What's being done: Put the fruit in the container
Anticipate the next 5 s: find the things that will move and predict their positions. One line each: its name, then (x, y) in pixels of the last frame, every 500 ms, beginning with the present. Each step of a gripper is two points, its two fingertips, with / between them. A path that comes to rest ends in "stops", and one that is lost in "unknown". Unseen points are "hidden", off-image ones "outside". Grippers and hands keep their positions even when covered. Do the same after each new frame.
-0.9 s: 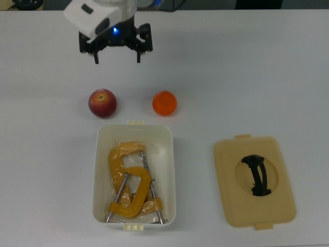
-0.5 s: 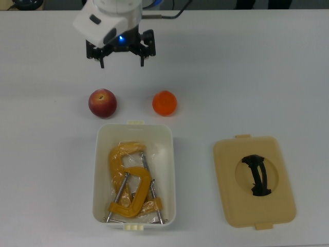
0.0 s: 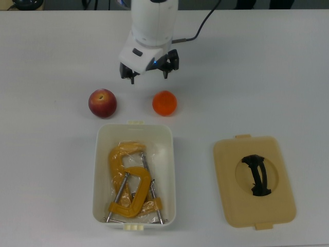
orange: (164, 103) (164, 103) (164, 103) (164, 105) (166, 105) (157, 107) (145, 127) (151, 150) (158, 157) stops
gripper: (134, 82)/(164, 77) (151, 94)/(179, 86) (151, 100)/(177, 92) (152, 112)/(174, 106) (153, 114)/(175, 109) (145, 109)/(174, 105) (126, 139)/(156, 137) (116, 139)/(153, 137) (109, 97)/(144, 94) (93, 93)/(125, 90) (88, 94)/(118, 89)

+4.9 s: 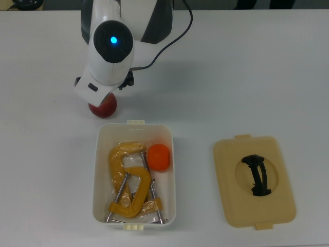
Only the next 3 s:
red apple: (103, 103) (103, 104) (103, 104) (105, 104) (116, 112) (125, 135) (117, 157)
gripper: (88, 93)/(118, 88) (88, 101)/(117, 96) (87, 103)/(113, 98) (89, 103)/(117, 99) (96, 109)/(129, 107) (110, 125)/(146, 125) (102, 94)/(139, 94)

